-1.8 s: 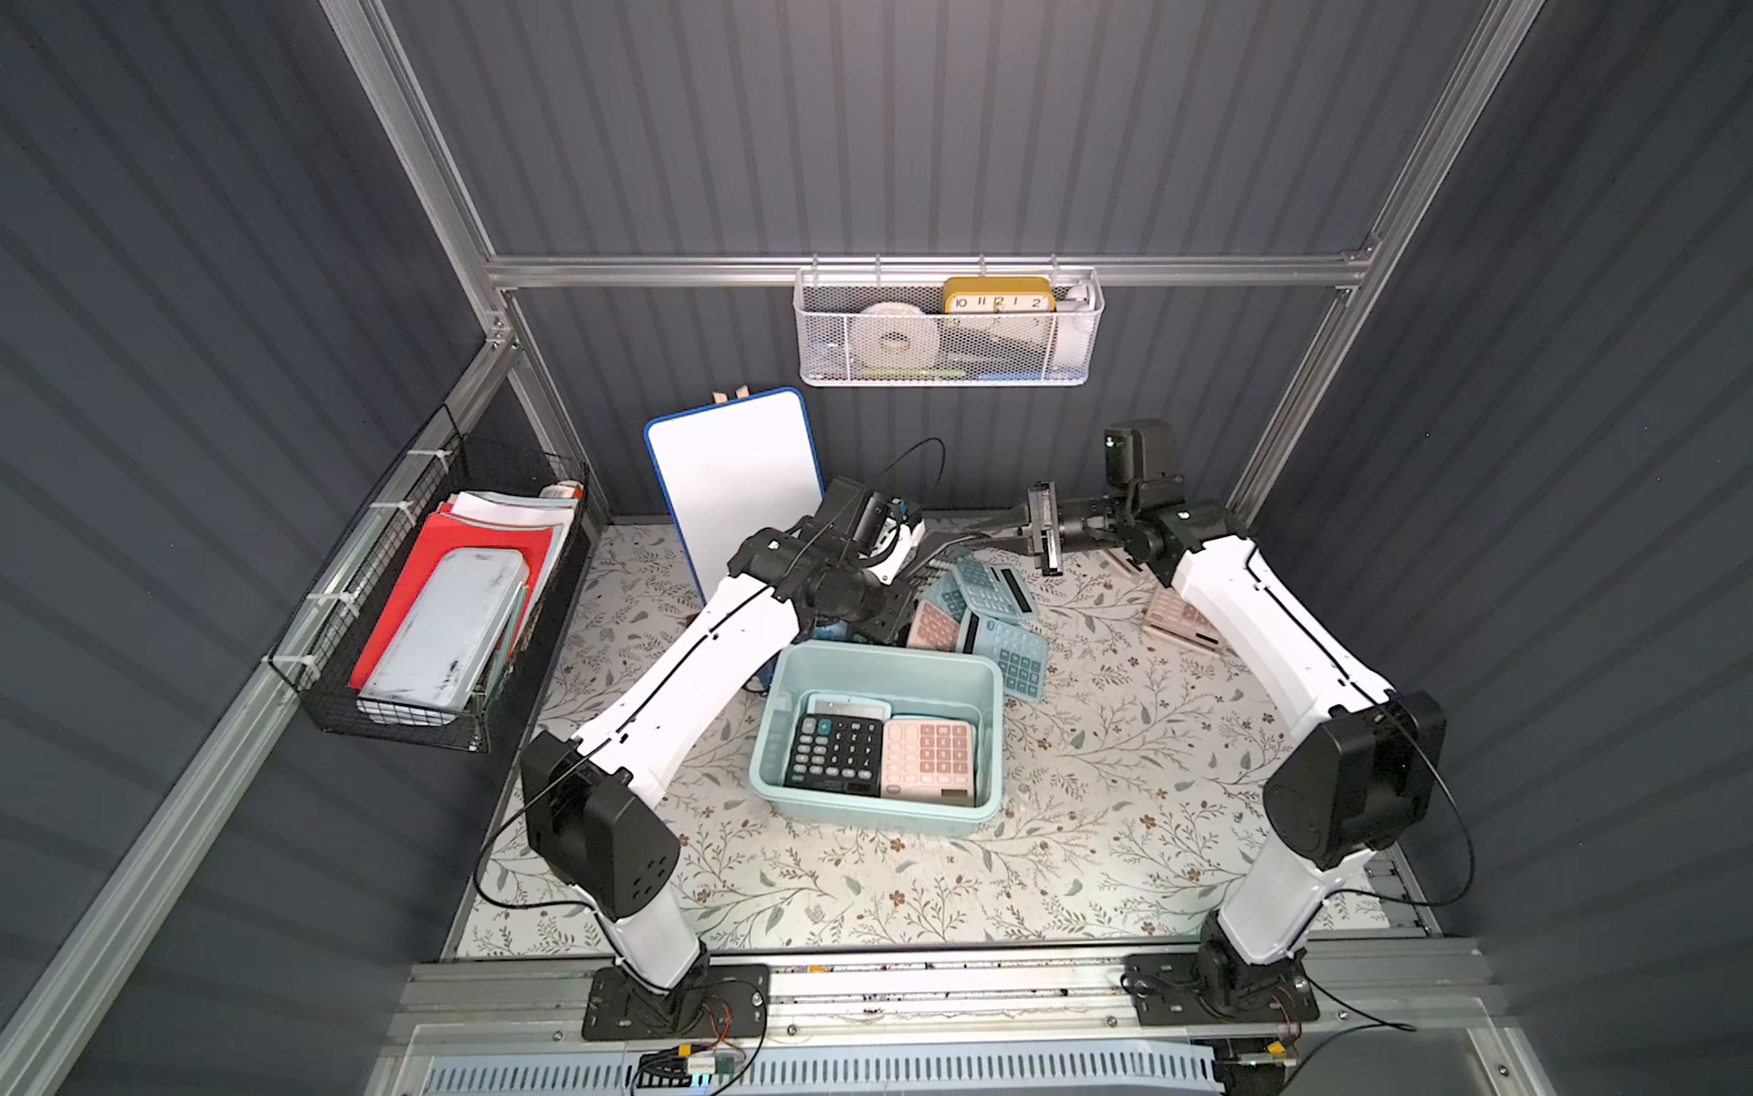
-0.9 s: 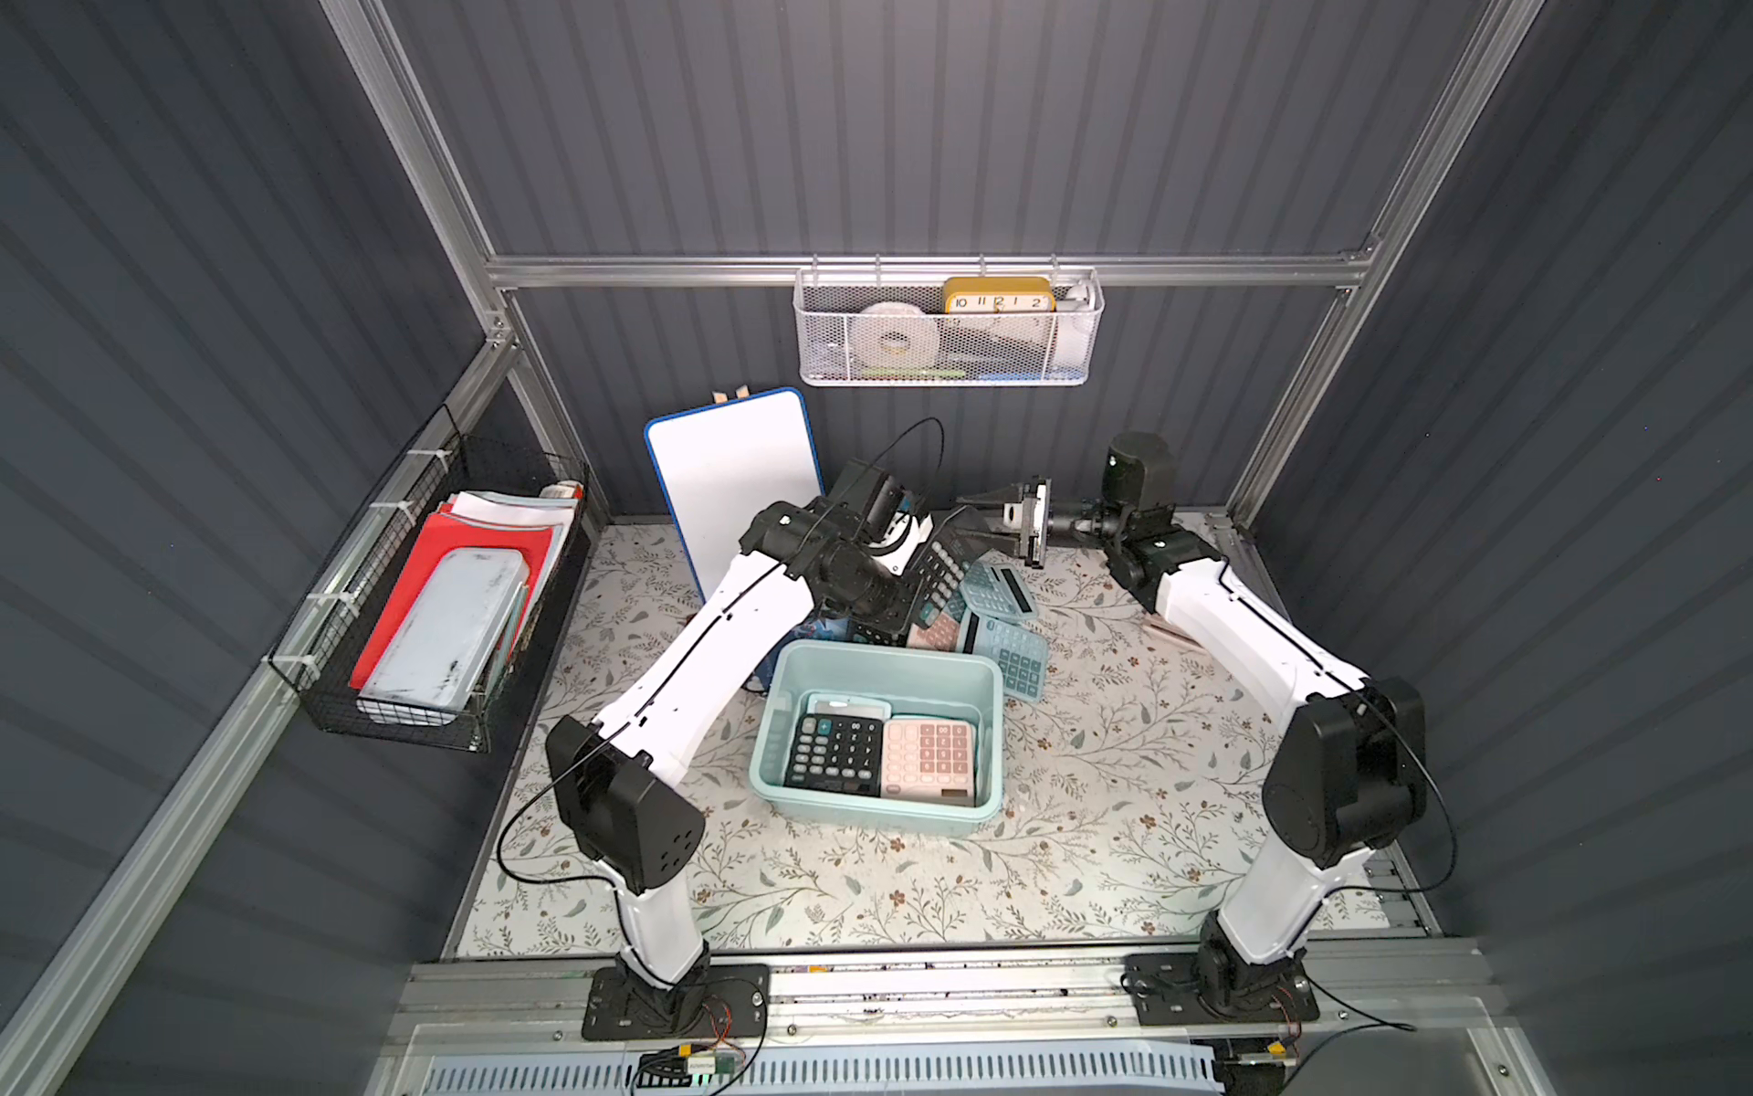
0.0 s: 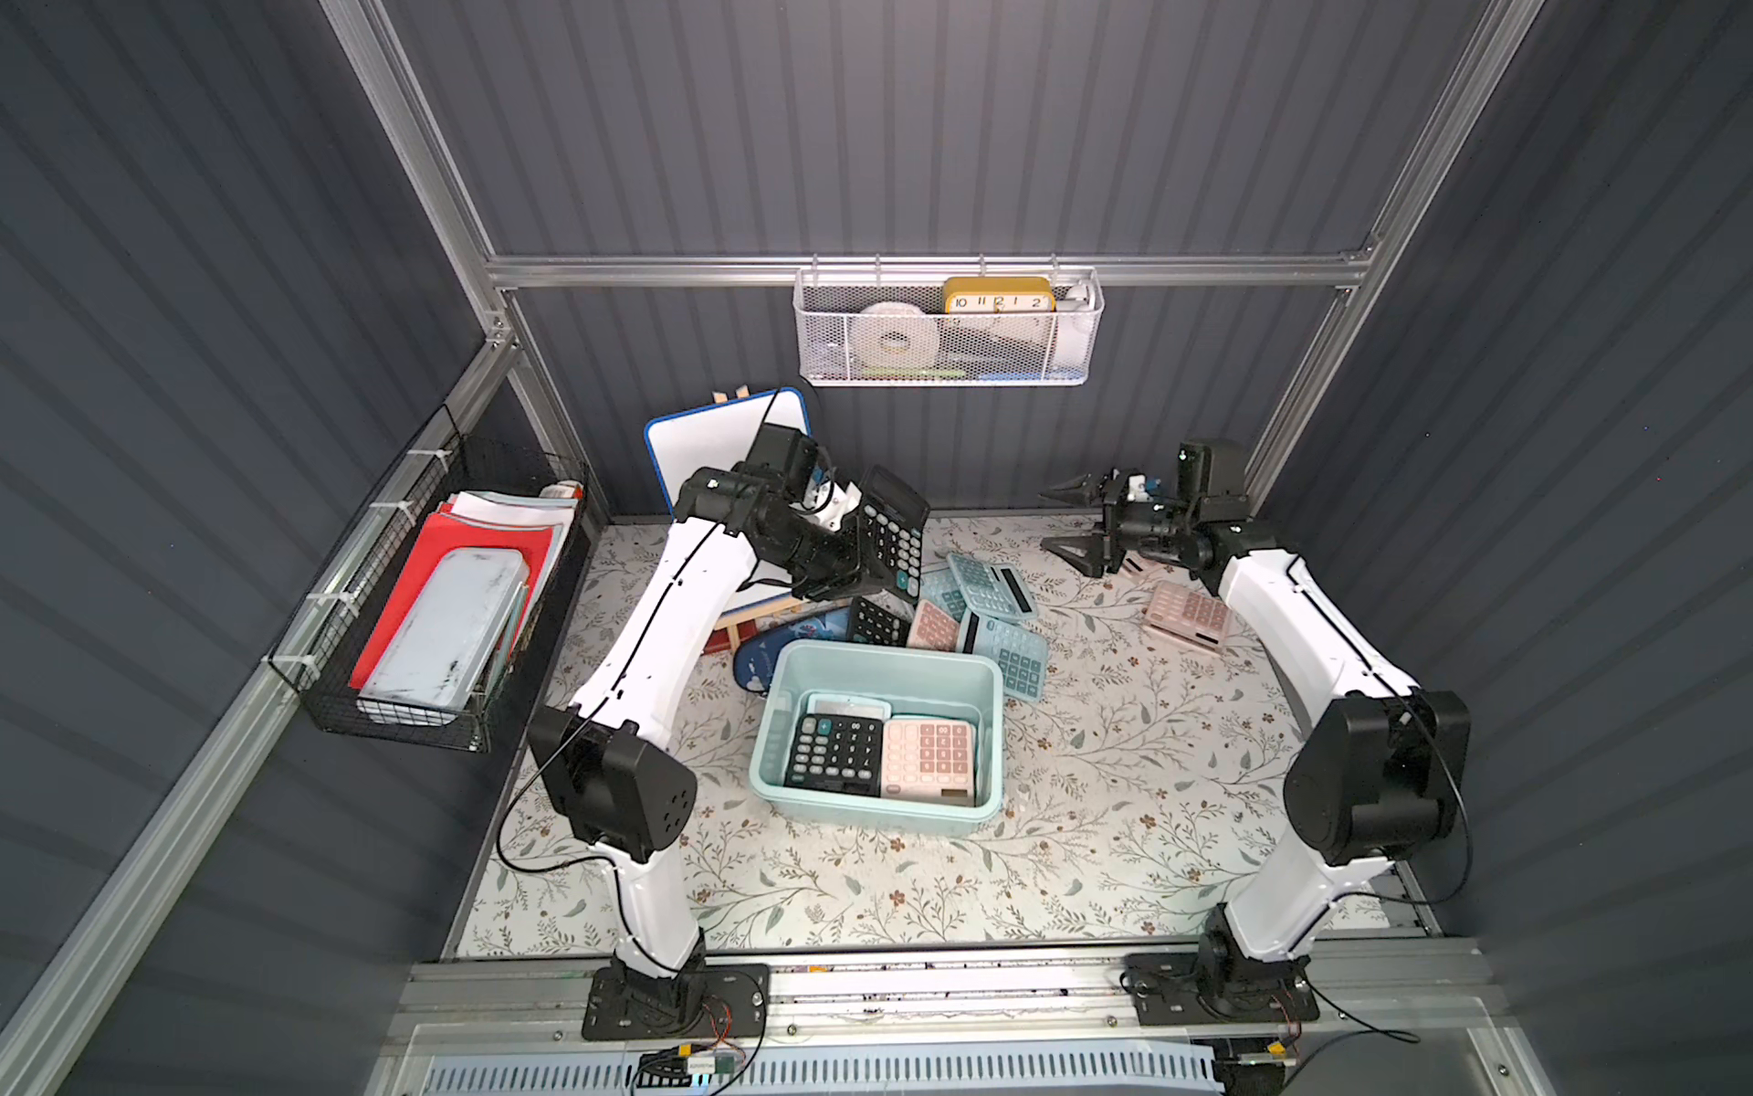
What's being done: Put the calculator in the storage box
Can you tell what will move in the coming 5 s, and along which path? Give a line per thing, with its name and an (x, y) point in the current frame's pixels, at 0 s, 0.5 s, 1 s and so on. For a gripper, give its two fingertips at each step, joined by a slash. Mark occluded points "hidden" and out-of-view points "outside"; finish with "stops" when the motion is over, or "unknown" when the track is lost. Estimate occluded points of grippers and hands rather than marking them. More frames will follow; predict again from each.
black calculator: (890, 534) (907, 526) (917, 532) (920, 531) (920, 532) (923, 561) (926, 595) (898, 654) (865, 705) (847, 727) (838, 733)
robot's left gripper: (881, 585)/(889, 582) (901, 572)/(907, 566) (911, 579)/(915, 572) (916, 576)/(920, 569) (910, 575)/(916, 562) (880, 599)/(912, 546) (825, 611)/(875, 565) (756, 605)/(814, 561) (743, 629)/(802, 584) stops
robot's right gripper: (1036, 494)/(1041, 540) (995, 499)/(996, 533) (957, 475)/(952, 503) (944, 491)/(942, 505) (947, 499)/(946, 504) (952, 511)/(952, 515) (960, 544)/(961, 547) (917, 593)/(920, 594) (875, 639)/(879, 638) (851, 661)/(855, 661) (837, 675)/(842, 675)

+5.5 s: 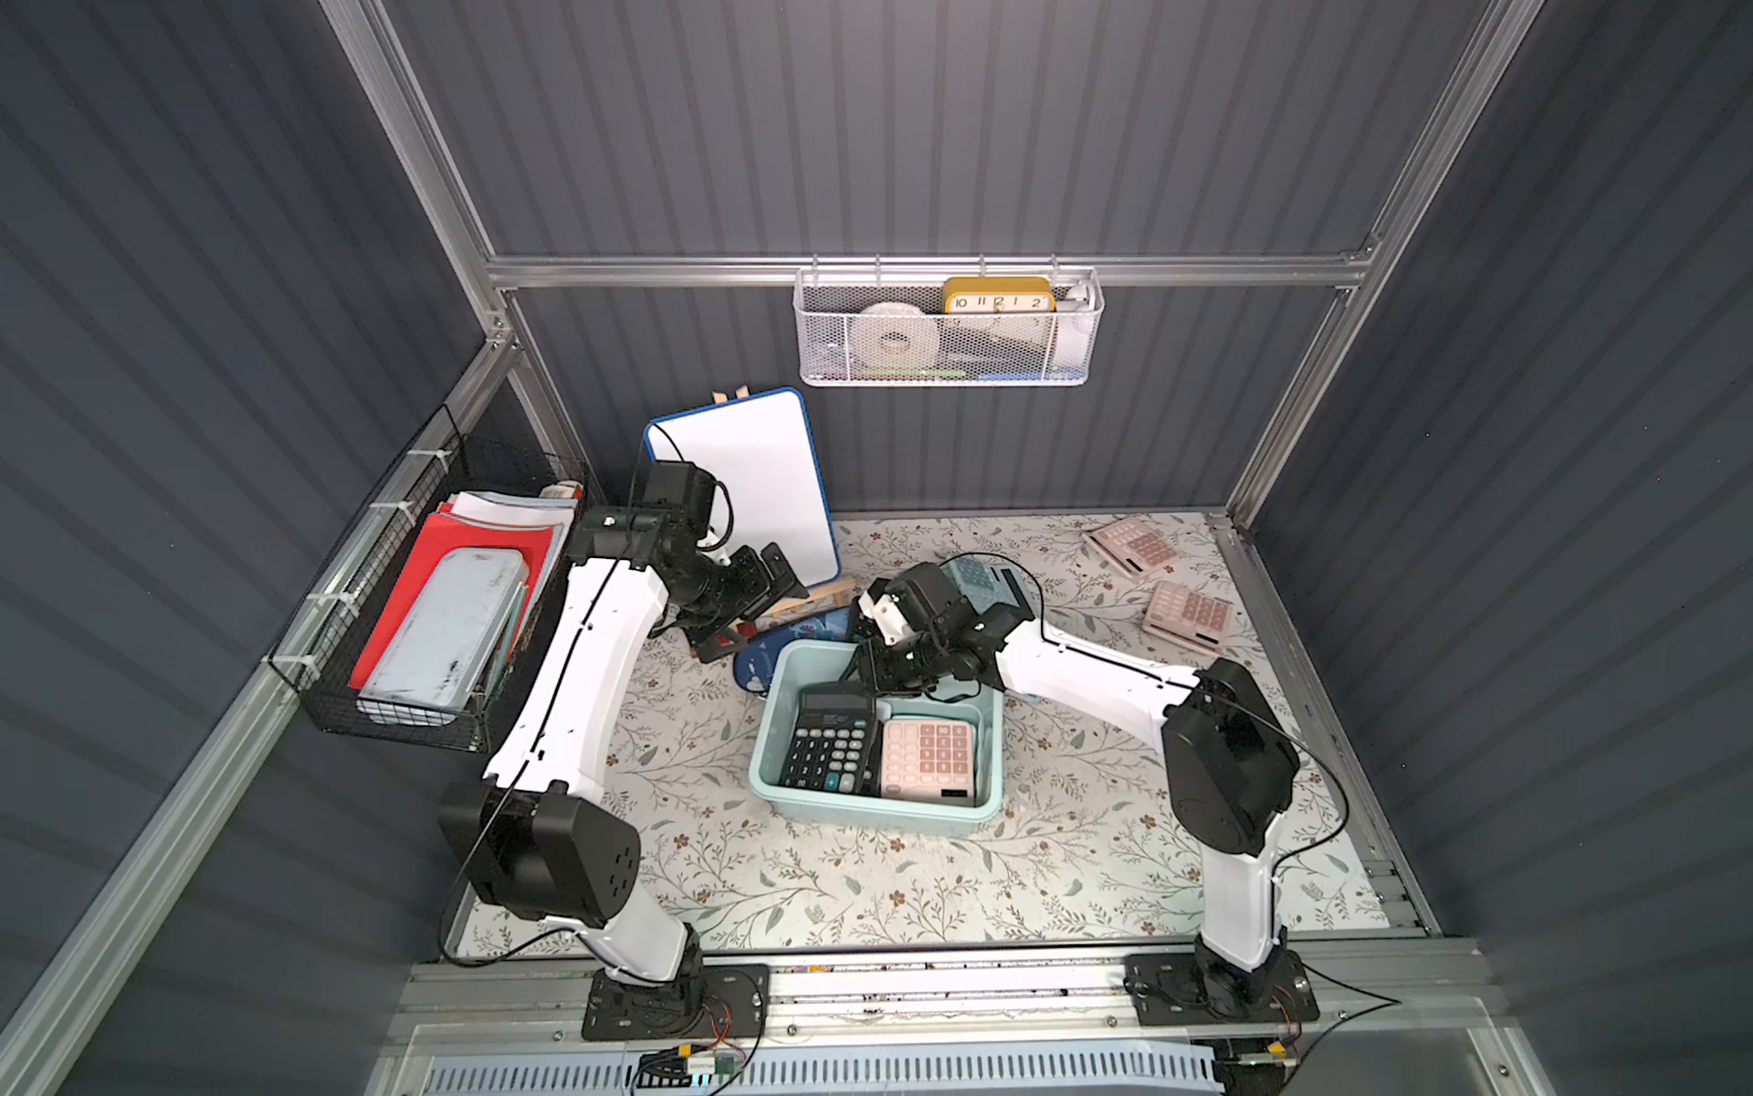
robot's left gripper: (744, 641)/(801, 595) (741, 644)/(798, 598) (744, 657)/(801, 612) (748, 669)/(804, 623) (748, 671)/(805, 626) (747, 623)/(803, 577) (778, 581)/(830, 539) (812, 559)/(860, 519) (857, 552)/(894, 513) (903, 557)/(936, 520) (935, 575)/(969, 545)
robot's right gripper: (840, 685)/(861, 684) (856, 688)/(889, 685) (882, 732)/(914, 726) (859, 775)/(889, 766) (843, 769)/(872, 758) (899, 655)/(945, 650) (1008, 572)/(1067, 590) (1075, 561)/(1124, 599) (1038, 565)/(1072, 601) (1035, 565)/(1063, 600) (1027, 576)/(1050, 608)

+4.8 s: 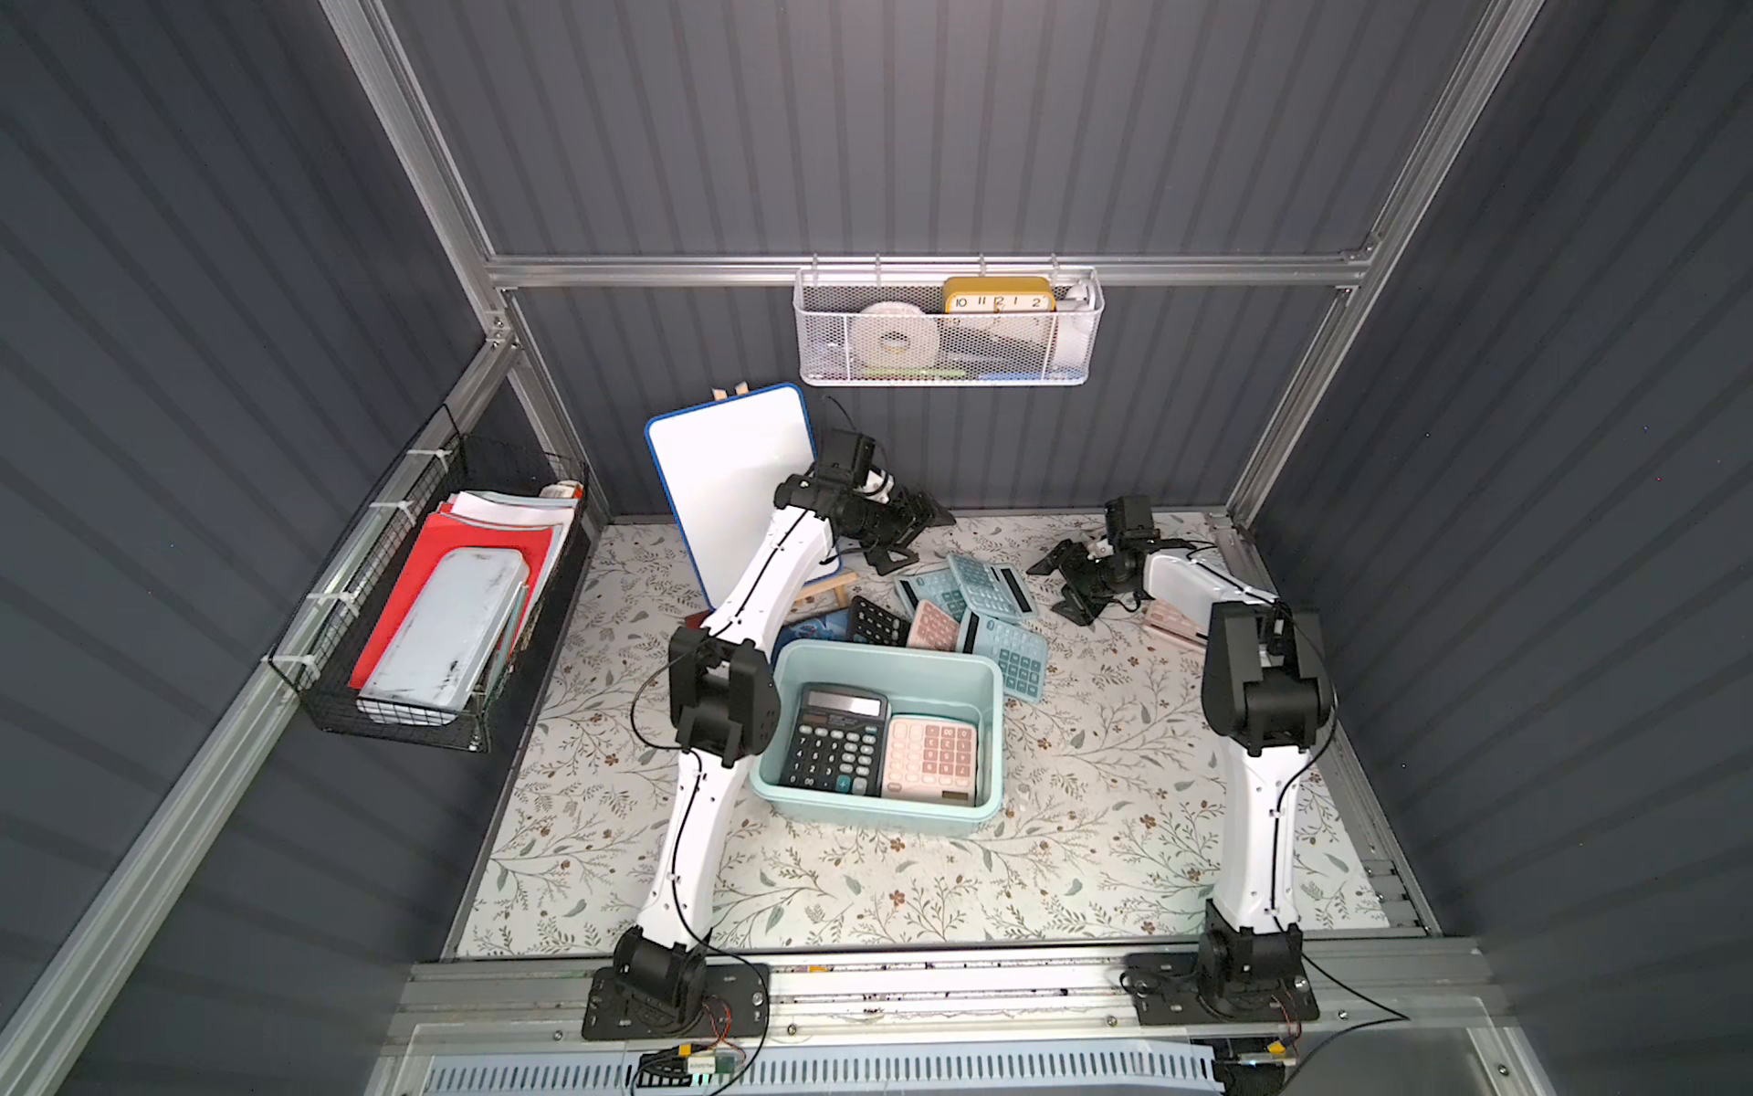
robot's left gripper: (918, 557)/(952, 523) (942, 594)/(970, 571) (956, 582)/(966, 573) (962, 575)/(964, 574) (959, 584)/(959, 584) (946, 596)/(946, 596) (931, 593)/(959, 570) (937, 596)/(960, 576) (947, 592)/(962, 577) (932, 544)/(961, 516) (880, 524)/(933, 489)
robot's right gripper: (1029, 572)/(1053, 605) (1024, 574)/(1045, 605) (1022, 568)/(1041, 598) (1021, 568)/(1040, 599) (1029, 569)/(1050, 601) (1020, 570)/(1036, 596) (1016, 572)/(1032, 597) (1003, 577)/(1017, 599) (1004, 579)/(1007, 583) (1027, 558)/(1030, 563) (1031, 572)/(1035, 577)

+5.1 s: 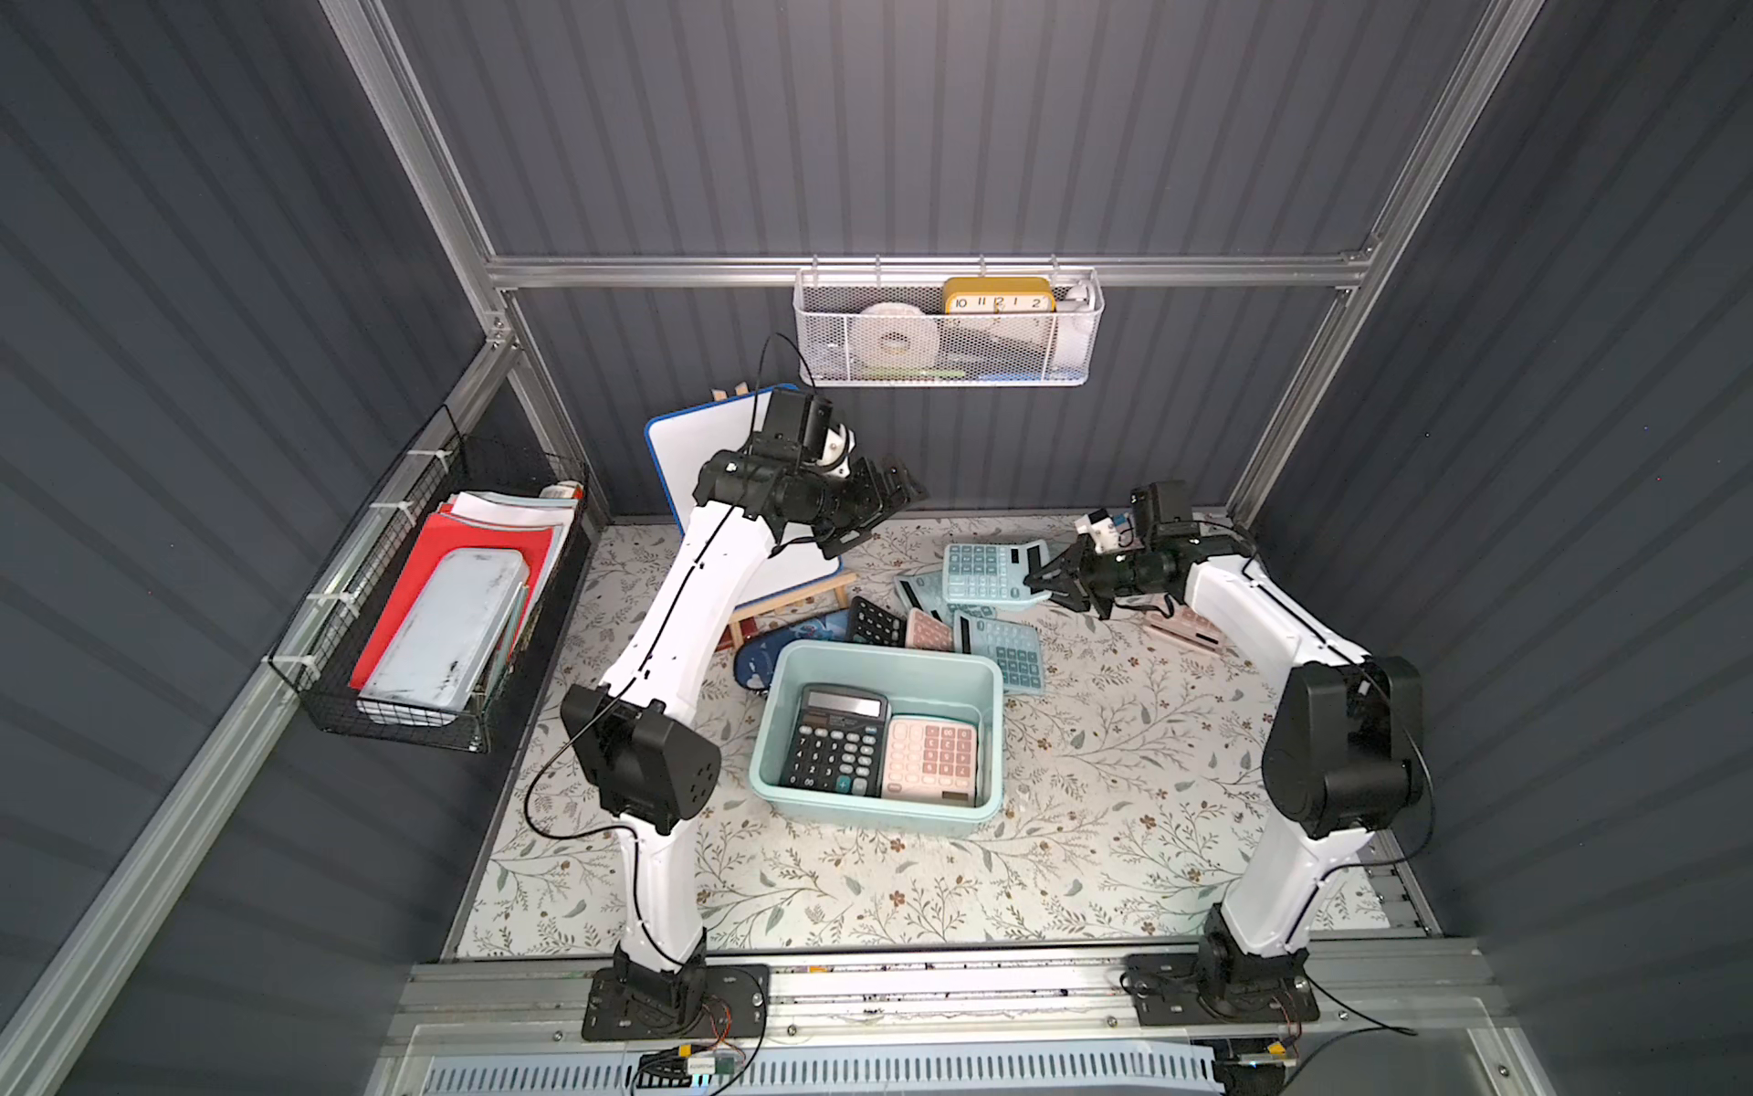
light blue calculator: (994, 573) (961, 575) (971, 590) (961, 657) (938, 701) (933, 724) (929, 743) stops
robot's left gripper: (869, 530)/(923, 495) (858, 545)/(913, 512) (823, 544)/(879, 509) (811, 559)/(868, 524) (807, 571)/(864, 537) (802, 570)/(860, 537) (799, 569)/(857, 536) (790, 578)/(849, 546) (763, 620)/(825, 588) (761, 629)/(823, 598) (836, 567)/(894, 541)
robot's right gripper: (1027, 581)/(1031, 586) (996, 586)/(1000, 591) (1009, 591)/(1013, 595) (998, 658)/(1004, 658) (965, 690)/(969, 685) (960, 716)/(963, 709) (947, 724)/(954, 709) (935, 693)/(951, 668) (941, 650)/(995, 615) (1027, 602)/(1081, 620) (1028, 622)/(1067, 653)

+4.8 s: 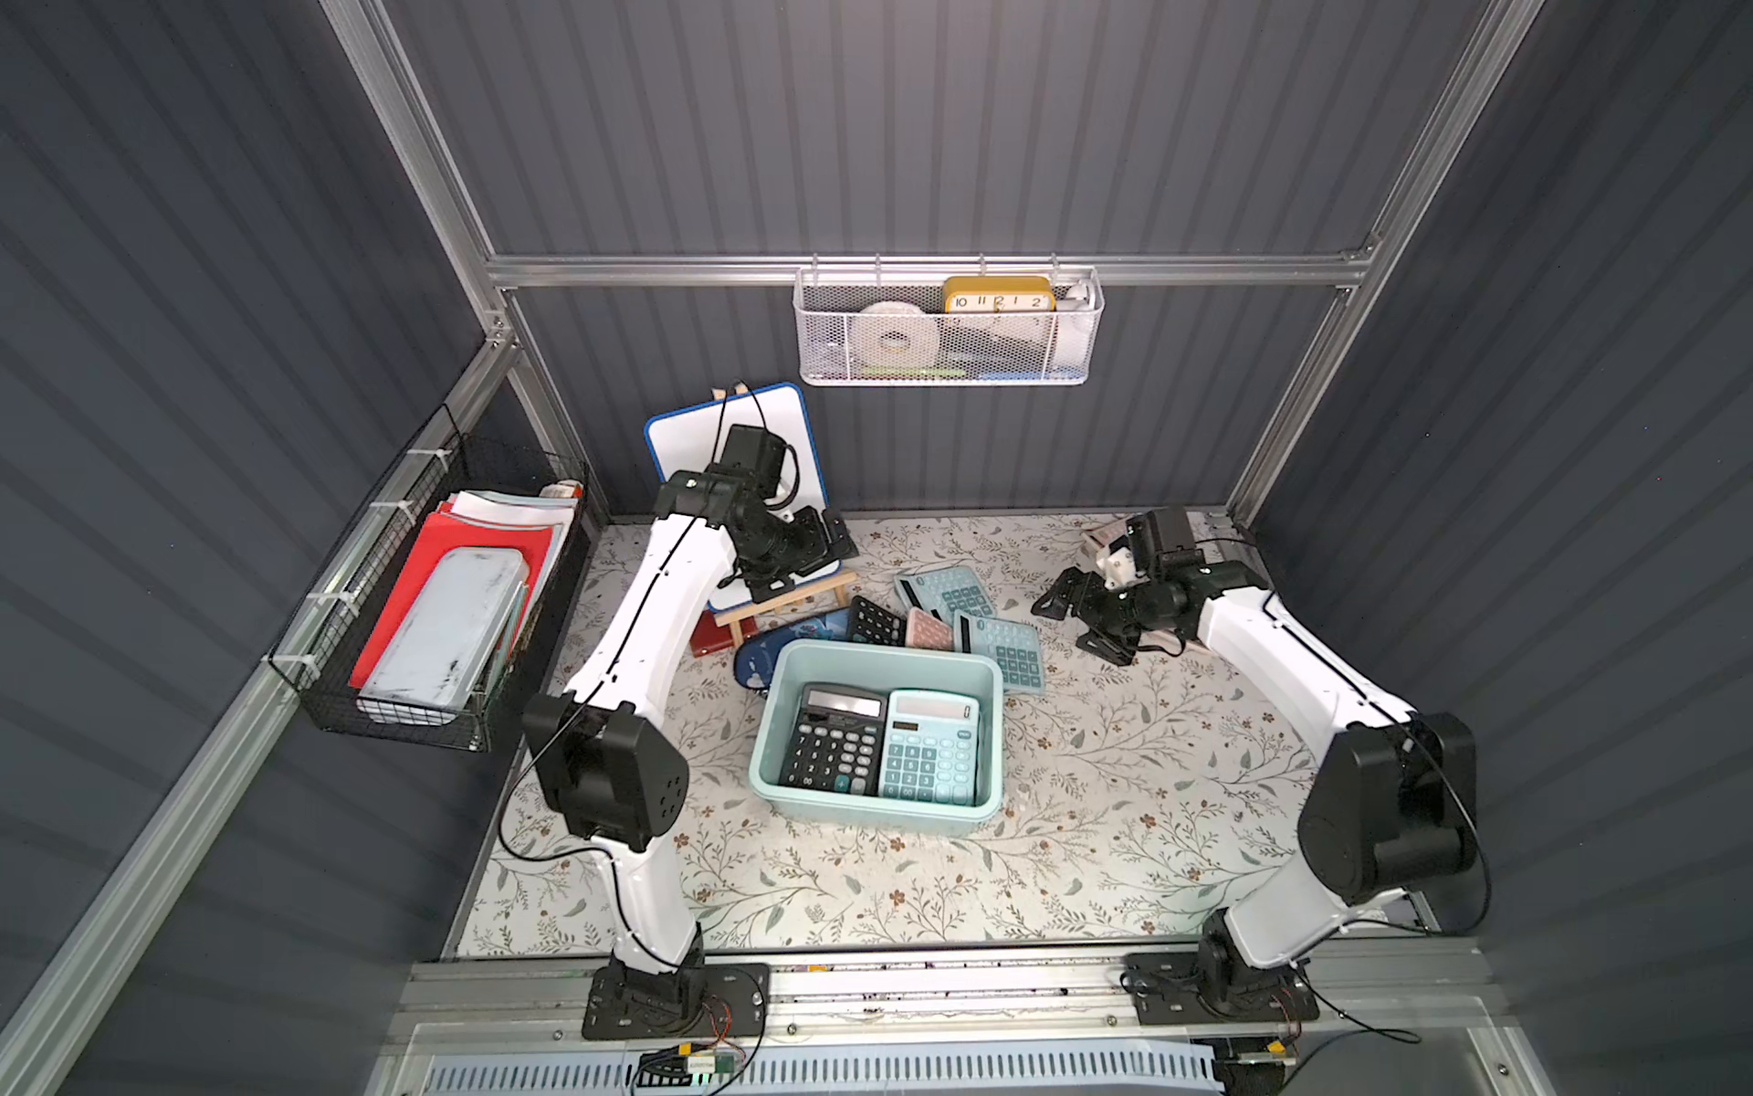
robot's left gripper: (793, 585)/(852, 555) (878, 579)/(928, 554) (931, 600)/(972, 580) (939, 619)/(972, 602) (955, 623)/(971, 615) (939, 621)/(982, 604) (910, 620)/(956, 607) (941, 623)/(961, 615) (934, 630)/(973, 616) (941, 633)/(967, 623) (966, 634)/(971, 632)
robot's right gripper: (1035, 611)/(1077, 640) (1027, 616)/(1062, 648) (1019, 626)/(1049, 659) (1012, 641)/(1039, 677) (997, 627)/(1019, 665) stops

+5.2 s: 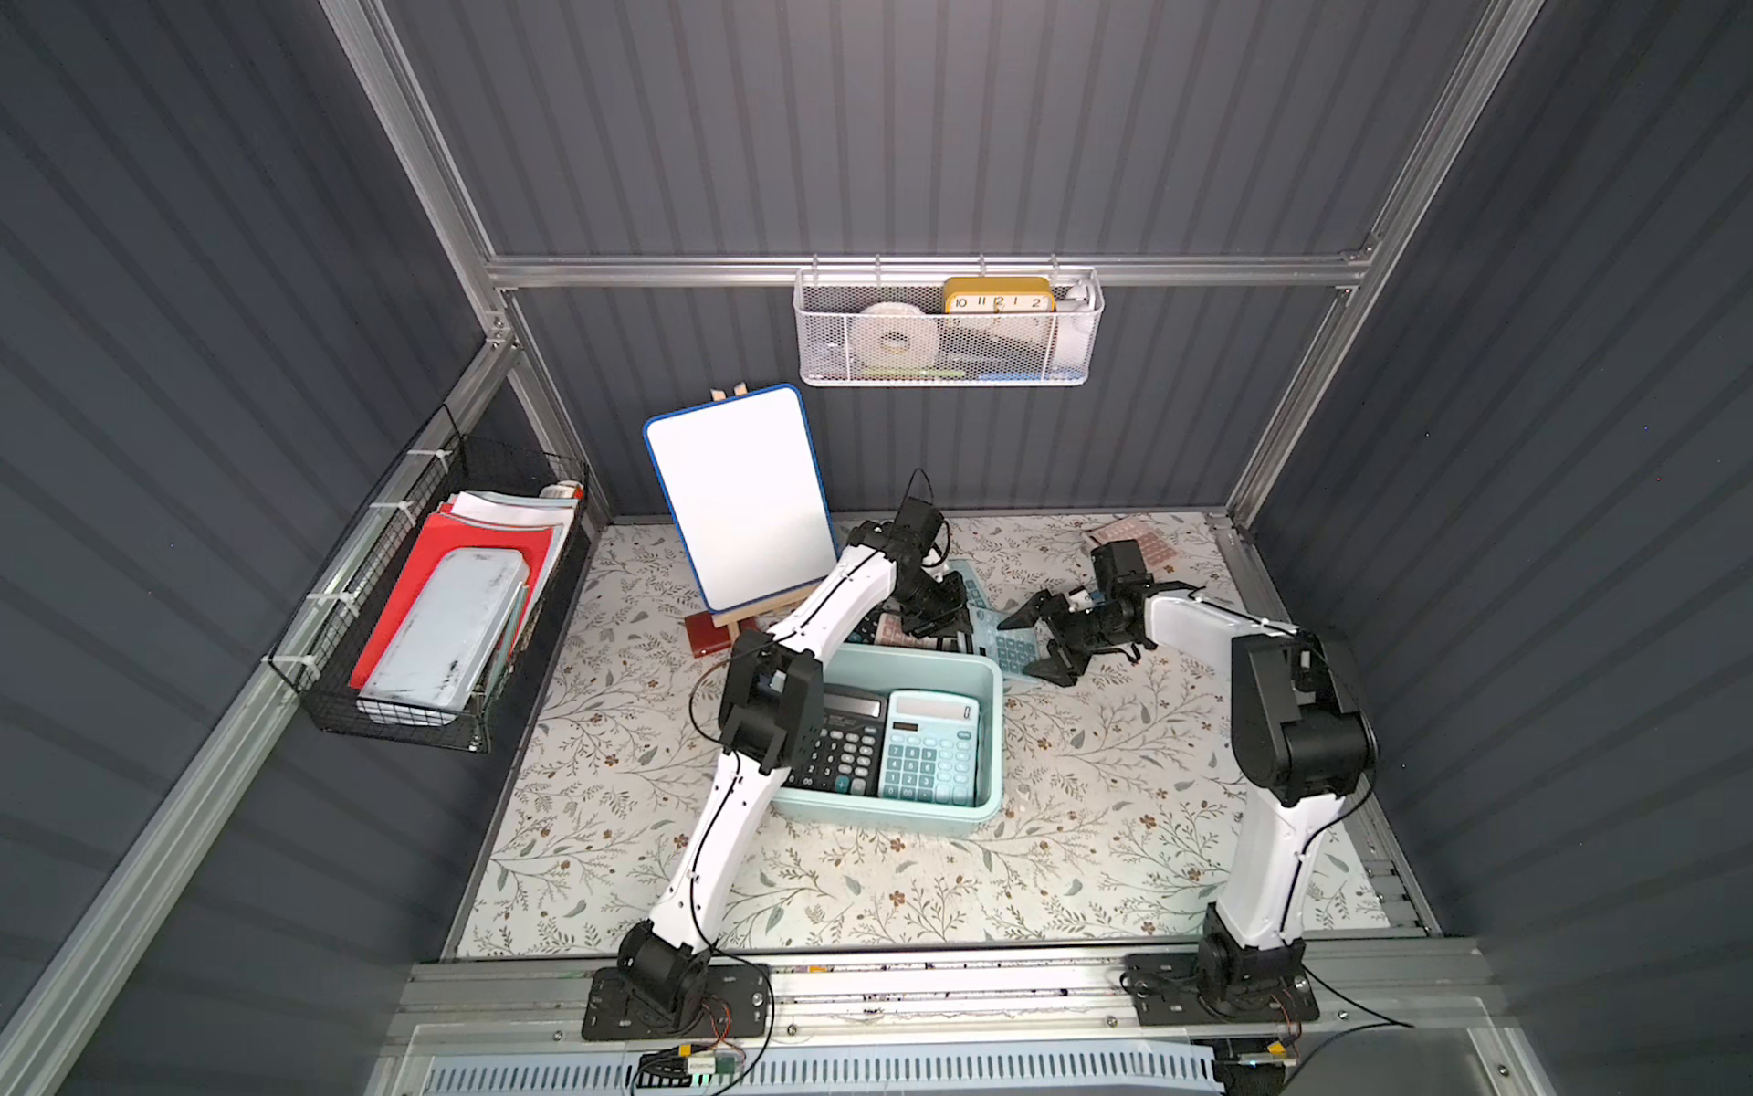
light blue calculator: (1000, 647) (997, 600) (996, 564) (1003, 559) (1005, 560) (1001, 568) (964, 596) (878, 665) (850, 708) (843, 727) (849, 740)
robot's left gripper: (967, 633)/(971, 631) (963, 594)/(967, 592) (961, 538)/(965, 535) (961, 558)/(965, 555) (966, 558)/(969, 555) (945, 563)/(976, 537) (874, 540)/(930, 507) (810, 566)/(870, 533) (773, 594)/(836, 558) (768, 602)/(831, 566) (764, 611)/(827, 576)
robot's right gripper: (999, 629)/(1024, 668) (1028, 602)/(1052, 654) (1056, 577)/(1064, 625) (1051, 552)/(1048, 585) (1037, 559)/(1036, 572) (1036, 564)/(1036, 572) (993, 579)/(995, 585) (903, 640)/(907, 644) (870, 673)/(874, 676) (858, 682)/(868, 688) (871, 674)/(892, 681)

